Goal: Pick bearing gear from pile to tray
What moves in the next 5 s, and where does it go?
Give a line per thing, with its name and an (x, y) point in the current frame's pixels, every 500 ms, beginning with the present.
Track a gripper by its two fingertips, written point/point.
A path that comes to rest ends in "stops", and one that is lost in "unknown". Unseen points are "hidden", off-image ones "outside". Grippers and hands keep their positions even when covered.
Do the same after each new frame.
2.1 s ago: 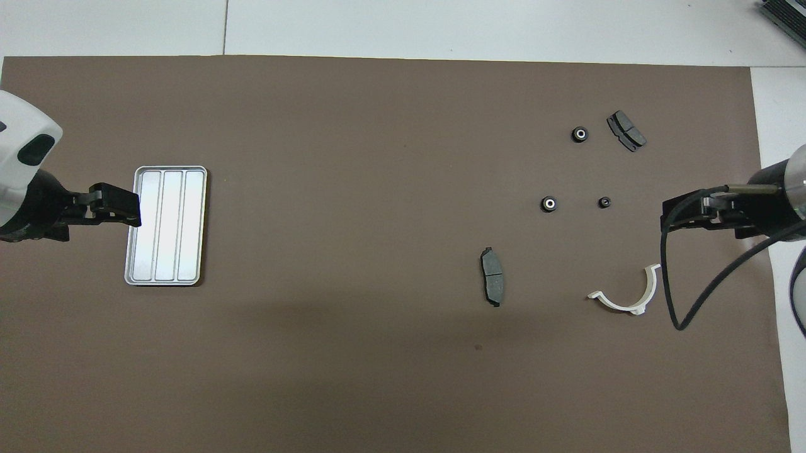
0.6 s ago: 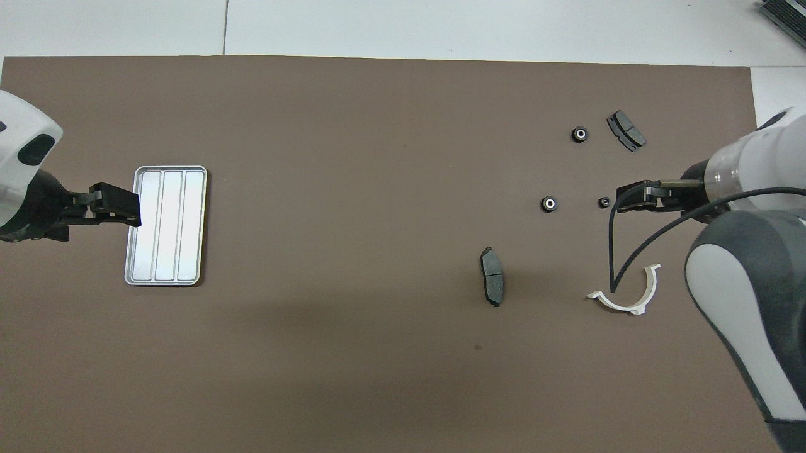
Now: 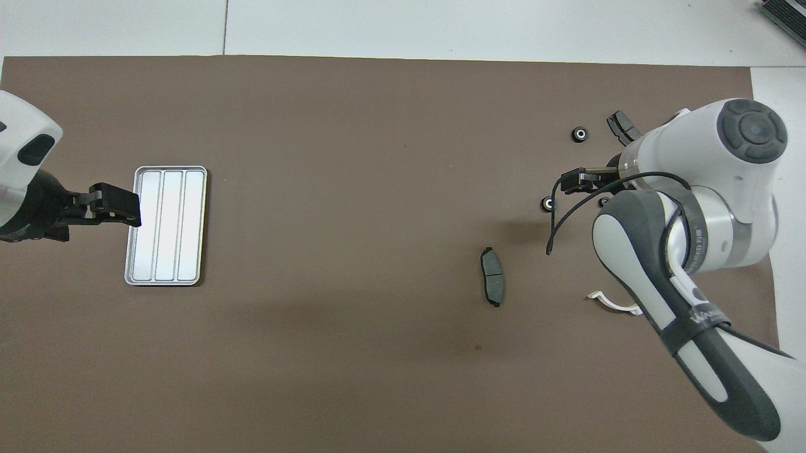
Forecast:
black bearing gear: (549, 204) (549, 204) (549, 204) (549, 204) hidden hidden hidden hidden (346, 258) stops
robot's left gripper: (137, 220)/(69, 233) (137, 220)/(69, 233) (137, 220)/(69, 233) (137, 220)/(69, 233) (137, 220)/(69, 233) (137, 220)/(69, 233) (137, 220)/(69, 233) (137, 220)/(69, 234) (143, 208)/(75, 219) (159, 206)/(92, 207) (261, 204)/(201, 205)
robot's right gripper: (615, 193)/(567, 191) (587, 199)/(543, 198) (574, 204)/(534, 204) (565, 204)/(533, 204) (545, 201)/(530, 201) (477, 202)/(461, 200) (381, 229)/(365, 225) (355, 256)/(339, 253) (372, 248)/(330, 241) (460, 185)/(414, 176) (568, 163)/(521, 159)

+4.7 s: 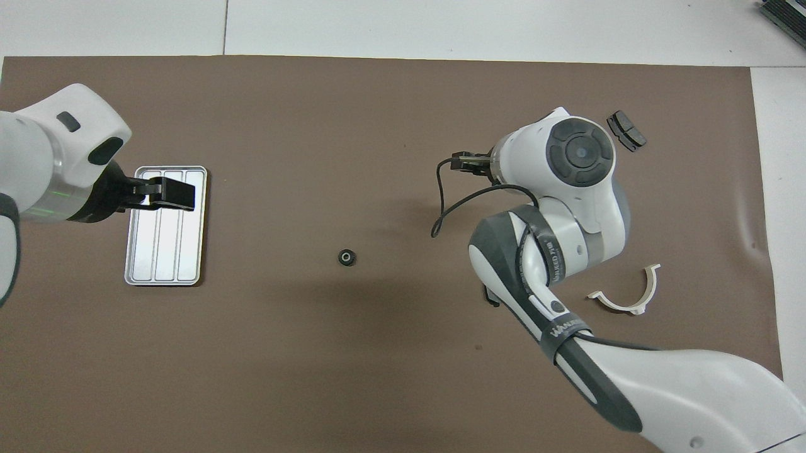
black bearing gear: (346, 258) (346, 258) (346, 258) hidden hidden hidden hidden hidden hidden hidden (162, 228)
robot's left gripper: (192, 204)/(128, 205) (312, 206)/(256, 207) (364, 237)/(317, 236) (373, 256)/(330, 254) (371, 259)/(334, 257) (359, 263)/(340, 261) (354, 259)/(338, 258) (273, 196)/(256, 197) (186, 199)/(168, 199) (166, 230)/(149, 229) (188, 213)/(144, 209)
robot's right gripper: (514, 173)/(467, 167) (610, 166)/(564, 164) (631, 192)/(589, 190) (622, 198)/(587, 197) (620, 204)/(590, 204) (613, 207)/(594, 207) (608, 200)/(597, 200) (536, 199)/(524, 198) (418, 231)/(407, 229) (355, 248)/(344, 246) (350, 256)/(331, 255)

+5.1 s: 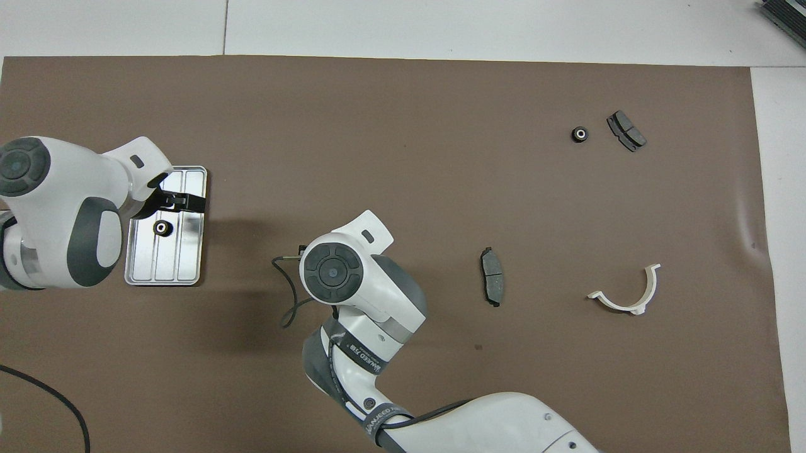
small black bearing gear: hidden (341, 253) hidden hidden hidden hidden hidden hidden (181, 211) (183, 211) hidden
robot's left gripper: (201, 207)/(156, 203) (311, 220)/(268, 219) (363, 249)/(326, 244) (357, 250)/(331, 247) (351, 252)/(336, 251) (348, 252)/(337, 251) (291, 209)/(279, 209) (193, 195)/(181, 195) (184, 208)/(167, 208) (198, 193)/(169, 193) (256, 188)/(227, 188)
robot's right gripper: (356, 253)/(330, 251) (436, 188)/(390, 180) (547, 143)/(501, 140) (604, 133)/(560, 136) (600, 132)/(560, 135) (591, 134)/(567, 135) (586, 130)/(571, 131) (530, 154)/(513, 154) (428, 201)/(411, 198) (360, 255)/(343, 253) (355, 264)/(321, 261)

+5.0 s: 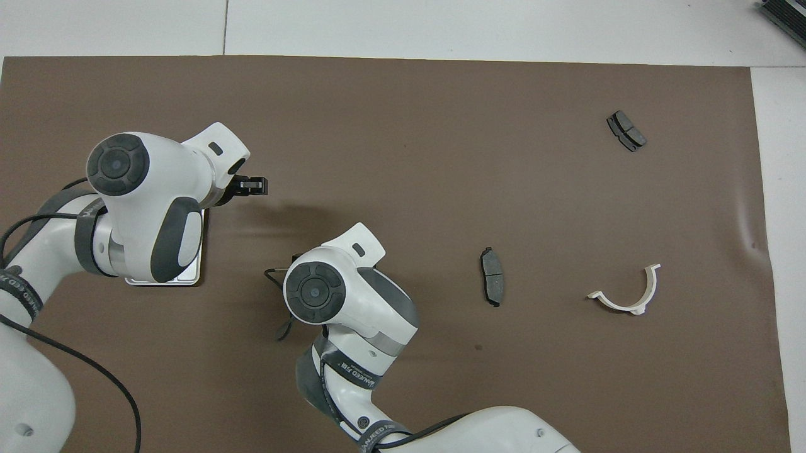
black bearing gear: hidden (339, 267) (339, 267) (339, 267) hidden hidden hidden (228, 221) (166, 226) (175, 246) (180, 250)
robot's left gripper: (260, 189)/(231, 188) (322, 208)/(294, 207) (350, 245)/(325, 242) (346, 259)/(327, 257) (350, 268)/(332, 267) (348, 271)/(332, 270) (321, 247)/(305, 248) (235, 213)/(219, 214) (181, 219)/(164, 219) (184, 240)/(168, 240) (192, 243)/(157, 242)
robot's right gripper: (357, 263)/(321, 260) (435, 202)/(387, 189) (562, 179)/(508, 163) (675, 183)/(614, 174) (744, 187)/(677, 178) (759, 198)/(689, 188) (745, 201)/(676, 193) stops

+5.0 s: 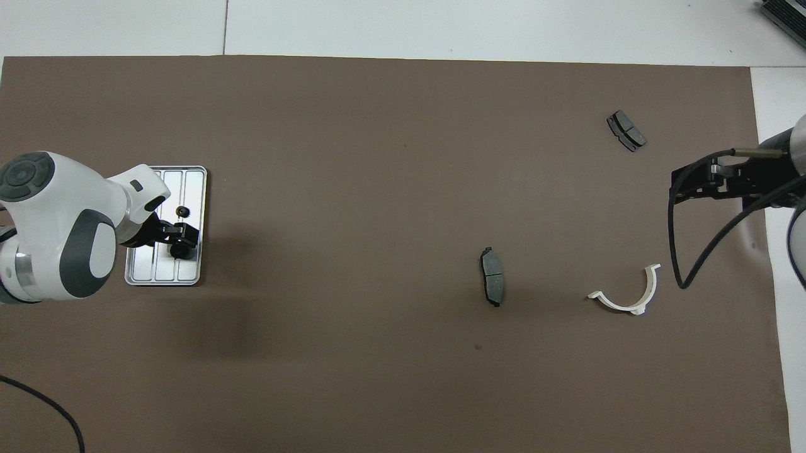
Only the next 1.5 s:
robot's left gripper: (192, 242)/(156, 241) (197, 223)/(154, 220) (144, 204)/(86, 201) (97, 211)/(26, 207)

